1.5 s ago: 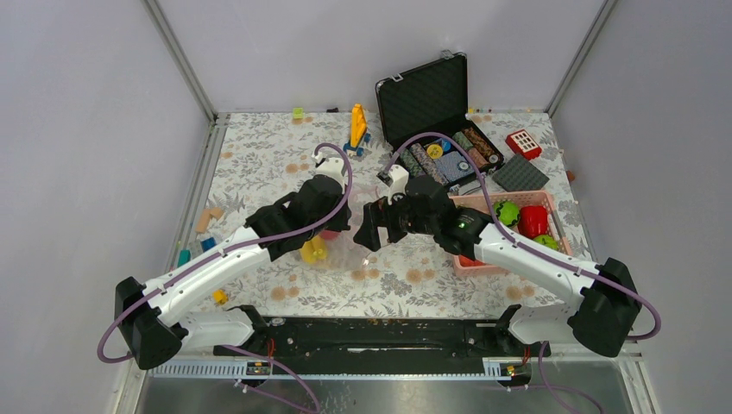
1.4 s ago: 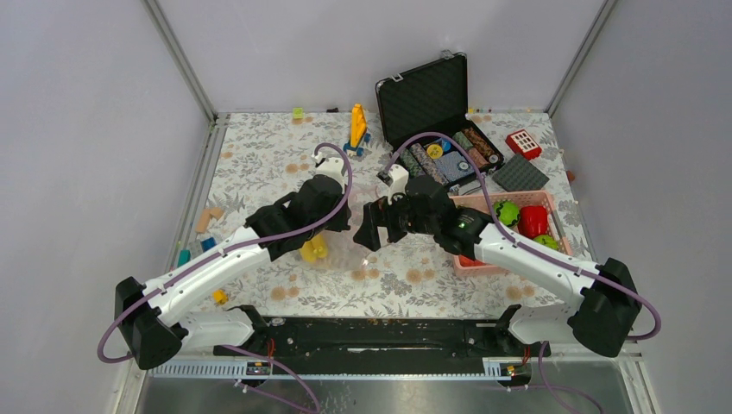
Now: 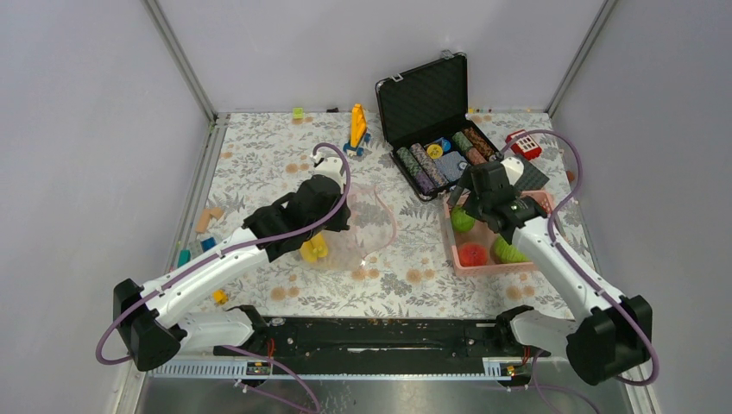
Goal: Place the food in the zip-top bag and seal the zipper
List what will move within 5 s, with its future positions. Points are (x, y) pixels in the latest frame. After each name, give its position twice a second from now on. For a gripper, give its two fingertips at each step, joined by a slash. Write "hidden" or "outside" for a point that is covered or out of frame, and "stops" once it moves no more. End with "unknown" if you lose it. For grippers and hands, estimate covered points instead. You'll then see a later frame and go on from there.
small green fruit: (462, 220) (461, 221) (460, 222) (459, 223) (459, 221) (468, 212) (467, 207) (414, 209) (379, 218) (346, 227) (327, 232)
robot's right gripper: (455, 197)/(485, 212) (454, 203)/(481, 220) (450, 205)/(477, 222) (450, 212)/(474, 228) (450, 213)/(472, 227) (461, 201)/(484, 216) (457, 196)/(480, 208) (405, 207)/(425, 209) (368, 223)/(385, 215) (357, 232)/(381, 221) (360, 228)/(384, 218)

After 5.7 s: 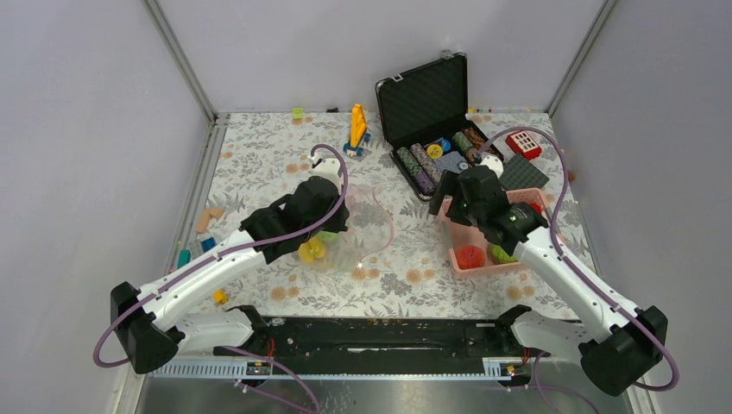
red-orange peach: (469, 256) (469, 256) (469, 256) (468, 256) (467, 256) (468, 255) (469, 254) (473, 241) (460, 227) (409, 225) (369, 230)
robot's right gripper: (431, 203)/(463, 212) (452, 223)/(483, 238) (458, 234)/(488, 250) (457, 245)/(489, 258) (455, 250)/(486, 260) (455, 249)/(483, 259) (456, 245)/(484, 255) (460, 232)/(489, 242) (461, 207)/(489, 216) (400, 213)/(418, 211) (368, 220)/(386, 214)

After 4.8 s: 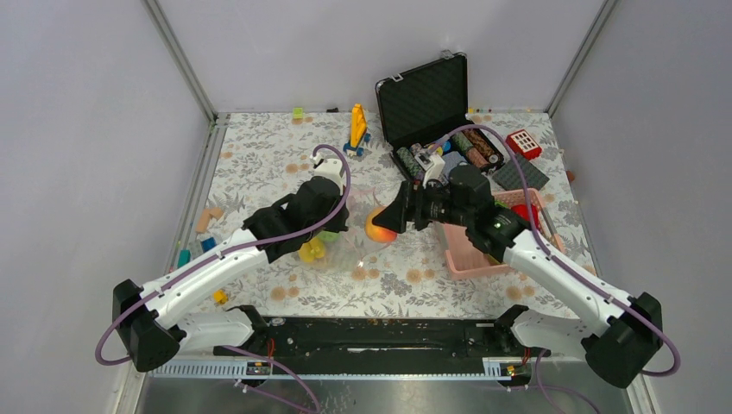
red-orange peach: (382, 225) (347, 238) (333, 244) stops
robot's right gripper: (373, 220)/(390, 214) (362, 214)/(385, 208) (368, 211)/(394, 206) (399, 204)/(431, 203) (445, 202)/(476, 213) (474, 202)/(508, 210) (480, 204)/(513, 208) (481, 212)/(513, 215) (481, 213)/(510, 216) (480, 206)/(510, 212) (481, 201)/(511, 209)

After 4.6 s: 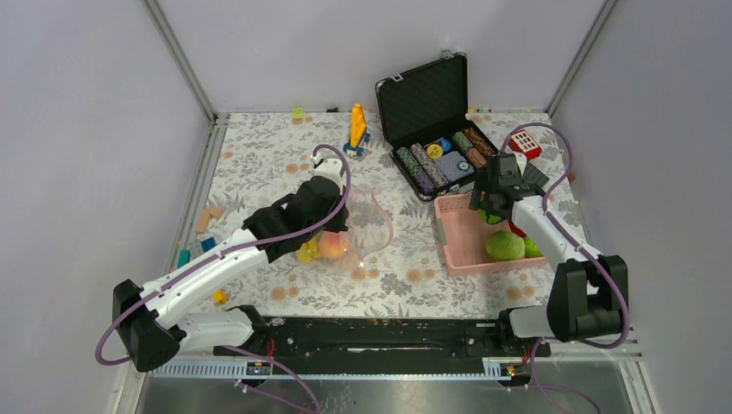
clear zip-top bag: (348, 230) (348, 230) (348, 230) (348, 230) (348, 230) (347, 230) (346, 230) (345, 230) (355, 224) (369, 216) (357, 224)
yellow banana bunch: (309, 245) (309, 245) (309, 245) (309, 245) (309, 245) (308, 245) (308, 246) (307, 246) (327, 242) (361, 232) (347, 229)
red-orange peach: (333, 244) (333, 244) (333, 244) (333, 244) (333, 244) (332, 244) (332, 245) (331, 246) (346, 245) (376, 243) (365, 245)
striped green toy watermelon: (493, 210) (492, 204) (485, 198) (448, 200) (399, 218) (384, 225) (370, 232) (356, 238) (365, 236) (378, 229) (359, 241)
robot's left gripper: (347, 212)/(348, 212) (347, 212)/(348, 212) (347, 212)/(348, 213) (347, 212)/(348, 213) (347, 212)/(348, 212) (346, 212)/(347, 212) (345, 212)/(346, 212) (345, 212)/(345, 212) (345, 207)/(346, 207) (337, 199)/(338, 199) (329, 207)/(330, 207)
robot's right gripper: (479, 205)/(509, 212) (481, 197)/(511, 206) (473, 192)/(503, 199) (436, 198)/(459, 196) (388, 227)/(404, 213) (358, 231)/(376, 216) (354, 223)/(381, 207) (361, 219)/(389, 203) (414, 202)/(449, 199) (449, 211)/(485, 214) (469, 219)/(505, 226)

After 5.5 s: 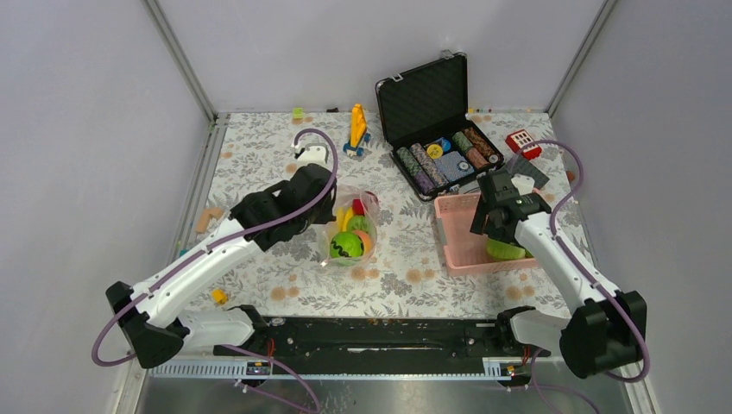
yellow banana bunch: (342, 226) (336, 229) (327, 233) (325, 233) (326, 233) (328, 233) (328, 235) (328, 244) (326, 257) (324, 264) (321, 249)
small red fruit: (361, 206) (351, 205) (350, 202) (352, 201) (355, 202) (357, 204) (358, 206) hidden (321, 222) (316, 231) hidden
small green fruit: (358, 225) (349, 224) (348, 223) (350, 222) (352, 223) hidden hidden (341, 230) (337, 237) (333, 245) hidden
red-orange peach: (359, 242) hidden hidden hidden hidden hidden hidden (354, 247) (355, 252) (351, 256) (348, 254)
striped green toy watermelon: (347, 246) (347, 244) (349, 242) (354, 240) (356, 240) (357, 241) (359, 242) (366, 242) (368, 244) (366, 246) (354, 248)
pale green cabbage: (504, 245) (504, 245) (506, 245) (499, 235) (452, 219) (406, 221) (369, 227) (368, 212) (363, 206) (358, 214) (352, 214)
robot's left gripper: (327, 205)/(328, 205) (329, 203)/(330, 203) (331, 200)/(332, 200) (338, 200)/(339, 200) (345, 199)/(345, 199) (349, 201)/(350, 201) (353, 204)/(354, 204) (358, 206)/(359, 207) (358, 206)/(358, 206) (344, 212)/(345, 212) (339, 206)/(340, 206)
robot's right gripper: (484, 232)/(518, 242) (488, 240)/(521, 250) (494, 243)/(515, 250) (491, 231)/(507, 237) (458, 211)/(472, 212) (403, 236)/(408, 227) (374, 231)/(383, 222) (370, 210)/(387, 205) (356, 208)/(373, 205) (344, 218)/(374, 204) (363, 214)/(394, 195)

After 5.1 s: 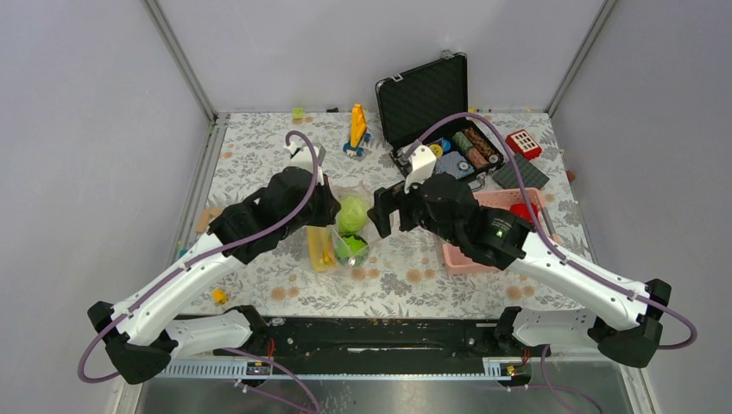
clear zip-top bag: (343, 226) (351, 228) (368, 213) (348, 225) (366, 227) (381, 222) (376, 221) (371, 224) stops
yellow banana bunch: (320, 247) (328, 249) (377, 243) (330, 256) (346, 258) (361, 257) stops
red-orange peach: (348, 254) (354, 255) (387, 234) (350, 249) (369, 250) (386, 243) (381, 245) stops
striped green toy watermelon: (352, 248) (358, 246) (363, 231) (342, 241) (373, 229) (393, 213) (387, 214) stops
pale green cabbage: (351, 214) (352, 216) (363, 202) (335, 214) (351, 221) (360, 220) (356, 217) stops
robot's left gripper: (339, 205)/(340, 205) (337, 203)/(338, 203) (319, 198)/(320, 198) (319, 200)/(319, 200) (339, 196)/(339, 196) (361, 197)/(362, 197) (344, 195)/(345, 195) (338, 199)/(338, 199) stops
robot's right gripper: (368, 212)/(400, 194) (385, 213)/(385, 213) (381, 182)/(381, 182) (365, 200)/(394, 184) (420, 190)/(451, 190) (439, 192)/(465, 198) (444, 192)/(466, 189) (499, 190)/(529, 207) (520, 198)/(546, 219) (514, 204)/(538, 225) (512, 205)/(533, 223)

